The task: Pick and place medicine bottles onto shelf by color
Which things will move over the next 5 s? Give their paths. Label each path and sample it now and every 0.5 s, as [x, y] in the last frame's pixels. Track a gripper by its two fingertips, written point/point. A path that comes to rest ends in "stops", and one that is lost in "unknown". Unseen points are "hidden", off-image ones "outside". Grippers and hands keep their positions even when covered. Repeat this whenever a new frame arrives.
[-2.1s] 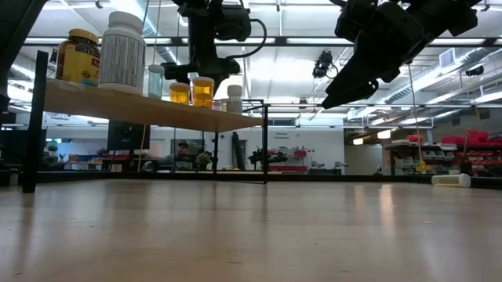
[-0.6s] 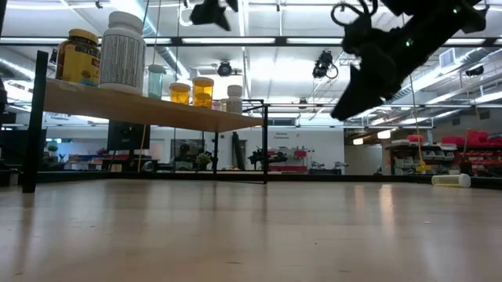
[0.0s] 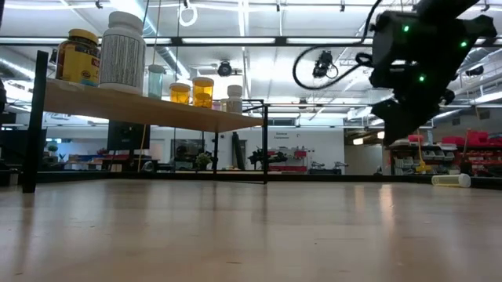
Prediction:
pale yellow pill bottle with white cap: [451, 181] [451, 181] [451, 181] [450, 181] [450, 181] [447, 181] [444, 181] [420, 180] [369, 178] [330, 174] [291, 169]
robot's left gripper: outside [306, 0]/outside [307, 15]/outside [309, 10]/outside [307, 15]/outside [306, 18]/outside [306, 18]/outside [306, 20]/outside [299, 33]/[294, 14] [286, 32]/[280, 10] [287, 12]/outside
robot's right gripper: [385, 146]/[400, 137] [429, 173]/[444, 159] [451, 186]/[468, 173] [449, 181]/[467, 170] [445, 187]/[464, 178] [443, 189]/[460, 180] [445, 189]/[459, 182] [427, 186]/[436, 182] [369, 185]/[374, 186] [353, 158]/[355, 162] [307, 187]/[308, 185]

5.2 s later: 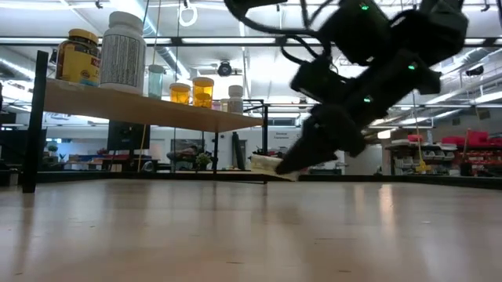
pale yellow pill bottle with white cap: [275, 168] [271, 171] [278, 185] [278, 185] [278, 185] [278, 185] [278, 185] [278, 185] [278, 185] [279, 179] [282, 169]
robot's left gripper: [286, 12]/outside [277, 30]/[275, 11] [269, 42]/[266, 24] [268, 103]/[270, 102] [267, 132]/[266, 129] [276, 156]/[276, 158] [272, 160]/[274, 165] [270, 174]/[272, 180] [274, 188]/[275, 194] [274, 195]/[276, 202] [282, 193]/[283, 197]
robot's right gripper: [280, 174]/[281, 171] [273, 173]/[274, 169] [274, 174]/[274, 169] [329, 132]/[328, 132] [365, 109]/[365, 109] [373, 125]/[373, 122] stops

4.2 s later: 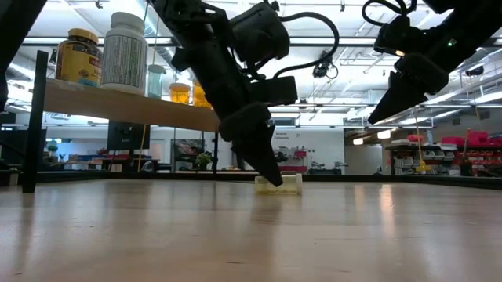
pale yellow pill bottle with white cap: [278, 185] [280, 175] [283, 165] [287, 140] [294, 57] [293, 13] [230, 13] [213, 23] [221, 67] [224, 74] [228, 73]
robot's left gripper: [275, 187]/[277, 193] [279, 194]/[281, 199] [282, 194]/[284, 196] [292, 155]/[294, 156] [301, 34]/[303, 30] [294, 24]/[299, 21] [231, 22]/[236, 17] [214, 32]/[222, 31] [220, 71]/[228, 71] [222, 81]/[229, 81] [228, 80]/[235, 79]
robot's right gripper: [369, 124]/[371, 122] [369, 123]/[370, 122] [369, 124]/[370, 122] [366, 115]/[367, 117] [369, 53]/[367, 66] [377, 88]/[374, 95] [363, 81]/[361, 89] [360, 82]/[360, 90] [346, 88]/[346, 94] [289, 59]/[293, 68] [253, 45]/[255, 66]

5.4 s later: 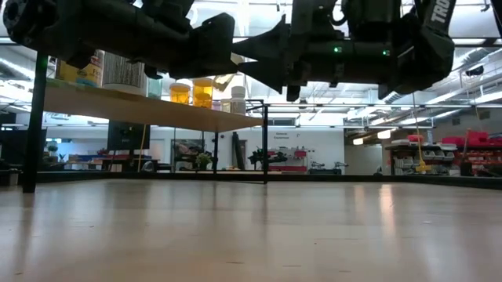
pale yellow pill bottle with white cap: [228, 73] [229, 74] [231, 75] [240, 79] [242, 81] [245, 86] [246, 90] [245, 90] [241, 88] [241, 86] [246, 85]
robot's left gripper: [227, 80]/[235, 79] [228, 80]/[236, 79] [229, 83]/[236, 83] [239, 87]/[246, 85] [240, 88]/[247, 86] [241, 88]/[251, 85] [241, 88]/[251, 85] [241, 89]/[250, 88] [231, 89]/[240, 89] [235, 86]/[243, 84] [239, 86]/[247, 83]
robot's right gripper: [232, 48]/[237, 66] [232, 53]/[239, 70] [237, 65]/[246, 79] [230, 50]/[238, 69] [229, 57]/[238, 74] [231, 62]/[237, 72] [232, 63]/[236, 71] [231, 64]/[236, 72] [271, 64]/[276, 73] [254, 91]/[262, 99] [244, 94]/[256, 99]

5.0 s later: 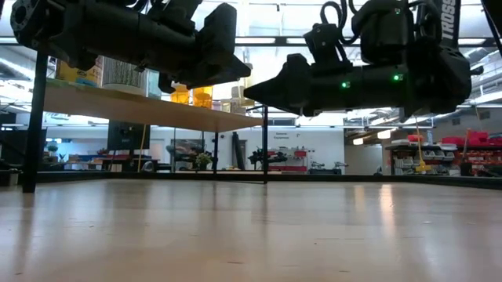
pale yellow pill bottle with white cap: [246, 85] [246, 85] [246, 86] [247, 88] [246, 98] [245, 109] [203, 85] [186, 62] [185, 60] [183, 61] [180, 75]
robot's left gripper: [239, 86]/[247, 83] [239, 87]/[247, 83] [239, 88]/[247, 85] [238, 89]/[248, 86] [236, 90]/[250, 85] [217, 72]/[233, 72] [189, 12]/[204, 10] outside outside outside outside
robot's right gripper: [244, 94]/[256, 99] [232, 95]/[243, 100] [234, 97]/[242, 100] [235, 98]/[241, 100] [236, 100]/[243, 103] [237, 102]/[243, 103] [197, 79]/[204, 82] [180, 56]/[186, 62] [177, 60]/[184, 65] [179, 51]/[186, 57] [173, 69]/[179, 74]

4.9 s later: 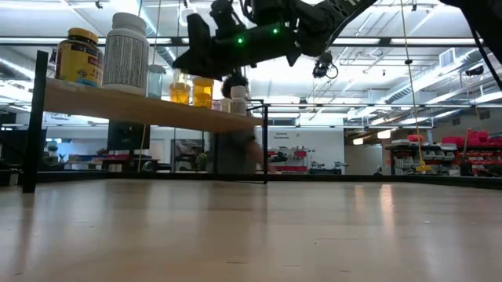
pale yellow pill bottle with white cap: [181, 72] [177, 85] [178, 85] [177, 85] [176, 85] [174, 85] [173, 84] [171, 83] stops
robot's right gripper: [174, 63]/[181, 68] [168, 83]/[176, 87] [168, 82]/[176, 86] [167, 82]/[177, 88] [166, 81]/[176, 87] [164, 81]/[176, 85] [168, 86]/[180, 88] [170, 95]/[182, 96] [167, 102]/[179, 103] [145, 87]/[161, 91] [125, 52]/[141, 64]

